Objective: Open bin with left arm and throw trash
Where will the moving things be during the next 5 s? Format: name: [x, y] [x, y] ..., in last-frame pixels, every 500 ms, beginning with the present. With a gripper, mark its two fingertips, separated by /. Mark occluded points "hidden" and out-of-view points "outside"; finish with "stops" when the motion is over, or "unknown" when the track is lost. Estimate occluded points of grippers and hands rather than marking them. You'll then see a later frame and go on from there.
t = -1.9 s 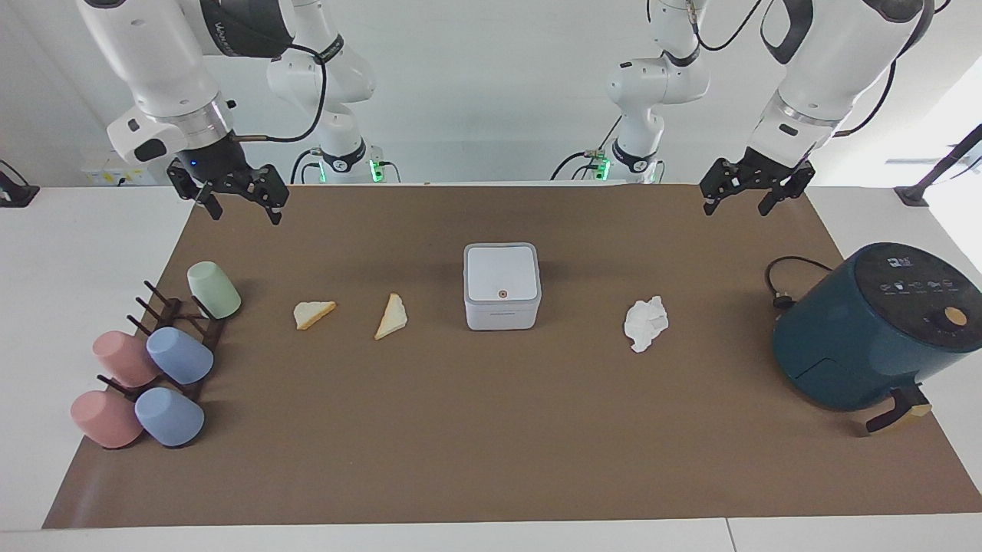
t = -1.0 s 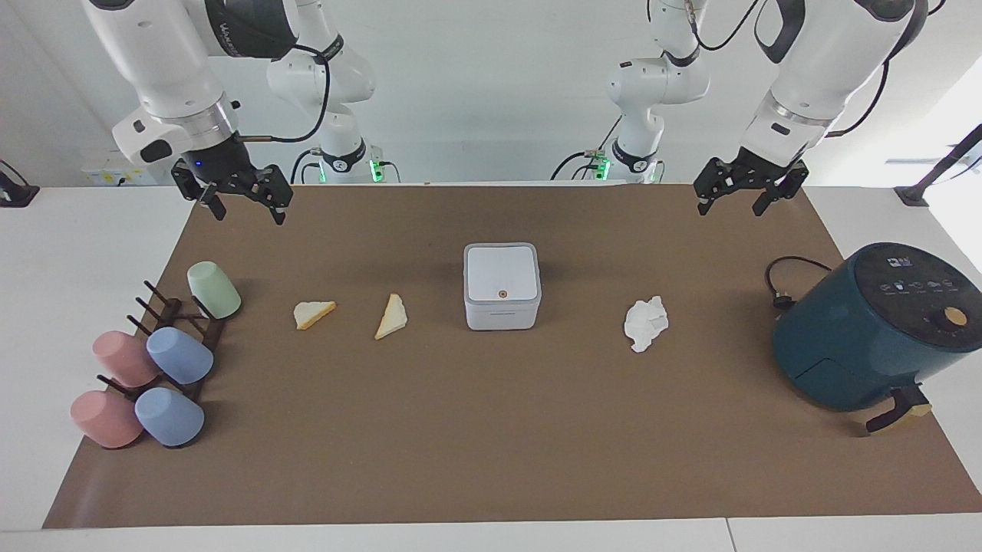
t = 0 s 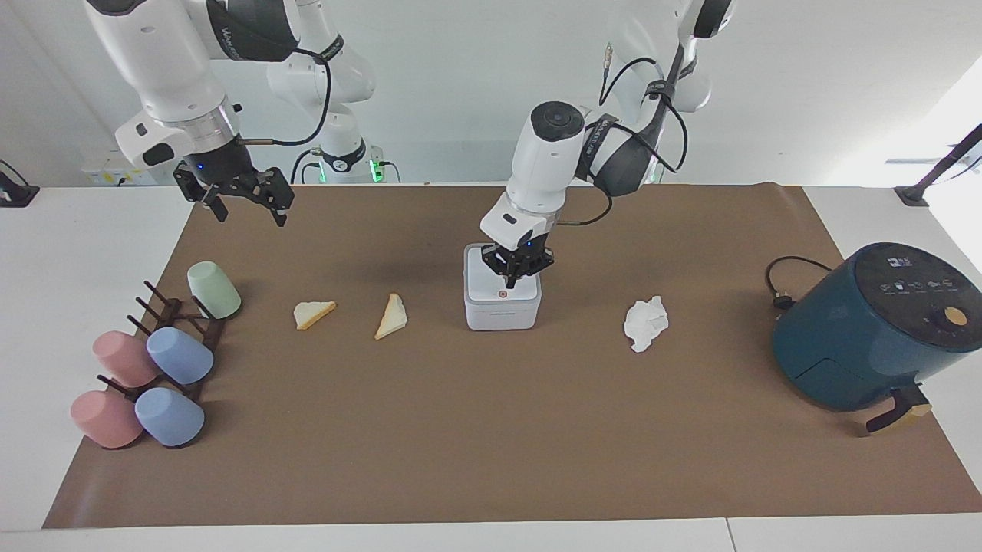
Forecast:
triangular bread piece: [391, 316] [391, 316] [391, 316] [391, 316] [391, 316] [391, 317] [394, 298] [426, 282] [490, 272] [501, 271] [497, 287]
robot's left gripper: [509, 288]/[509, 288] [502, 289]/[502, 289] [498, 289]/[499, 289] [498, 291]/[499, 291] [498, 291]/[499, 291] [536, 272]/[537, 272] [644, 293]/[668, 298] [627, 308]/[668, 320] [628, 315]/[664, 327] [643, 323]/[648, 325] [655, 325]/[657, 325]
robot's right gripper: [226, 218]/[281, 223] [284, 251]/[334, 258] [311, 298]/[354, 308] [338, 313]/[375, 330] [366, 325]/[398, 343] [376, 330]/[398, 342] [381, 332]/[384, 334] [407, 299]/[410, 301] [480, 288]/[483, 290] [489, 282]/[491, 283] [472, 265]/[498, 282]

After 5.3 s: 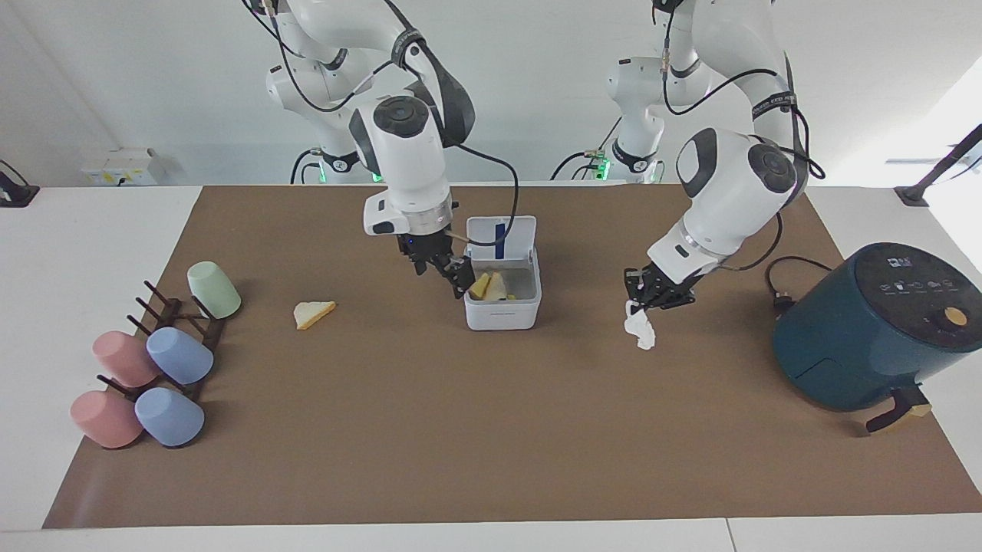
triangular bread piece: [313, 314] [313, 314] [313, 314] [311, 314] [311, 316] [319, 312] [398, 301] [463, 290] [484, 283] stops
crumpled white tissue: [640, 324] [530, 293] [499, 290] [504, 291] stops
robot's left gripper: [636, 314]/[638, 314] [528, 280]/[530, 281] [499, 279]/[501, 279] [496, 281]/[511, 287] [490, 269]/[531, 285] [593, 267]/[640, 277] [696, 240]/[747, 241] [732, 201]/[783, 200] [723, 199]/[773, 198] [723, 196]/[775, 197] [724, 206]/[777, 207]
robot's right gripper: [425, 273]/[461, 294] [347, 290]/[379, 315] [305, 292]/[325, 319] [313, 296]/[329, 324] [320, 305]/[328, 321] [325, 306]/[329, 312] [409, 292]/[414, 298] [481, 282]/[486, 288] [502, 273]/[507, 279] [500, 264]/[510, 280] [477, 255]/[497, 285]

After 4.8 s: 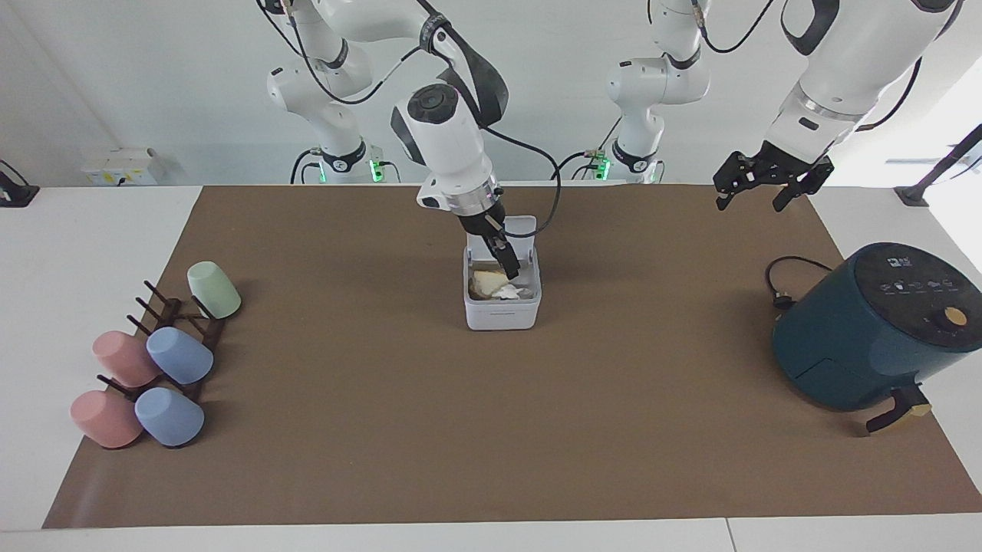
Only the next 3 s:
robot's right gripper: [493, 249]/[511, 276] [438, 272]/[464, 298] [344, 287]/[381, 306] [279, 270]/[323, 283] [251, 254]/[301, 263] [216, 213]/[270, 219] [216, 190]/[270, 196]

